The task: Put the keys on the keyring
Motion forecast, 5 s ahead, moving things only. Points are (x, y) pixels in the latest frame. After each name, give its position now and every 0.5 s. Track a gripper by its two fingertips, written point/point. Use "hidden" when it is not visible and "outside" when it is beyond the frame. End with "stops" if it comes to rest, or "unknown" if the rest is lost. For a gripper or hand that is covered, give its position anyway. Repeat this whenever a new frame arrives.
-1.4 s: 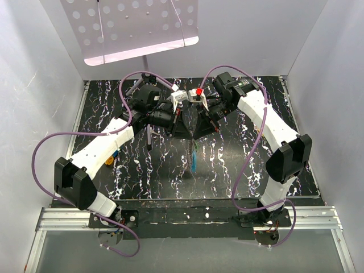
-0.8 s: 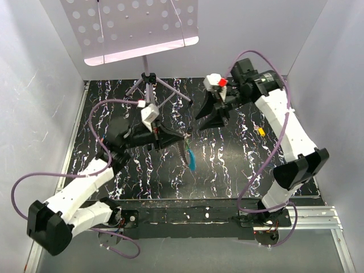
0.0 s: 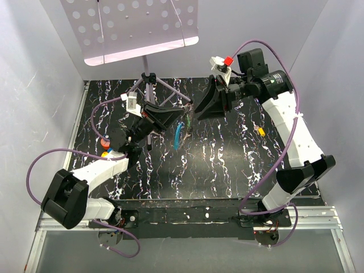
large keyring with blue handle: (182, 129) (184, 128) (185, 127) (185, 130) (183, 135) (184, 141) (199, 149) (199, 150) (195, 151) (191, 151) (190, 151)
key with green tag: (188, 122) (189, 122) (190, 122) (190, 122) (190, 123) (191, 125) (200, 137) (198, 139) stops
robot's left gripper: (183, 109)/(183, 109) (184, 109)/(184, 109) (184, 109)/(184, 109) (185, 110)/(185, 110) (185, 110)/(185, 110) (177, 106)/(178, 116) (181, 125)/(183, 129) (193, 133)/(195, 135) stops
robot's right gripper: (197, 117)/(194, 111) (189, 115)/(188, 111) (189, 113)/(187, 109) (191, 109)/(190, 106) (186, 111)/(186, 110) (189, 118)/(189, 118) (197, 130)/(197, 130) stops

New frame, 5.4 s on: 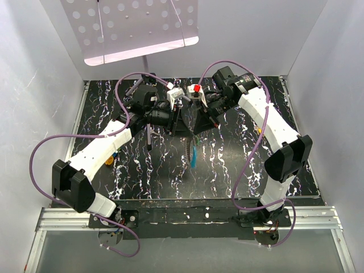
large keyring with blue handle: (191, 153) (193, 154) (196, 154) (193, 154) (186, 149) (188, 119) (190, 126) (192, 142) (199, 141) (215, 122) (223, 115)
key with green tag: (195, 141) (196, 141) (197, 142) (197, 143) (190, 135) (183, 103) (189, 112) (194, 128) (202, 127) (215, 112) (220, 111)
robot's left gripper: (190, 133)/(193, 136) (191, 134)/(193, 135) (193, 134)/(194, 135) (193, 135)/(194, 136) (186, 130)/(186, 131) (177, 98)/(177, 99) (182, 106)/(182, 107) (188, 122)/(187, 123) (195, 124)/(195, 124) (214, 100)/(215, 100) (209, 99)/(210, 98)
robot's right gripper: (194, 133)/(194, 133) (193, 133)/(193, 133) (193, 134)/(193, 134) (194, 136)/(193, 134) (202, 117)/(201, 107) (204, 118)/(200, 107) (203, 117)/(199, 110) (202, 119)/(200, 113) (224, 127)/(225, 124) (232, 131)/(234, 128) (235, 131)/(237, 129)

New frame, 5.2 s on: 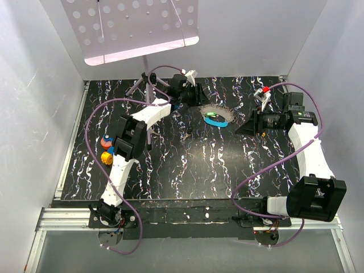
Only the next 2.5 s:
robot's left gripper: (204, 103)/(210, 102) (184, 112)/(197, 116) (144, 118)/(161, 122) (127, 133)/(147, 136) (125, 134)/(146, 138) (123, 134)/(143, 138)
robot's right gripper: (235, 131)/(237, 129) (242, 130)/(247, 127) (251, 125)/(260, 120) (255, 126)/(265, 123) (254, 132)/(266, 133) (257, 130)/(270, 132)

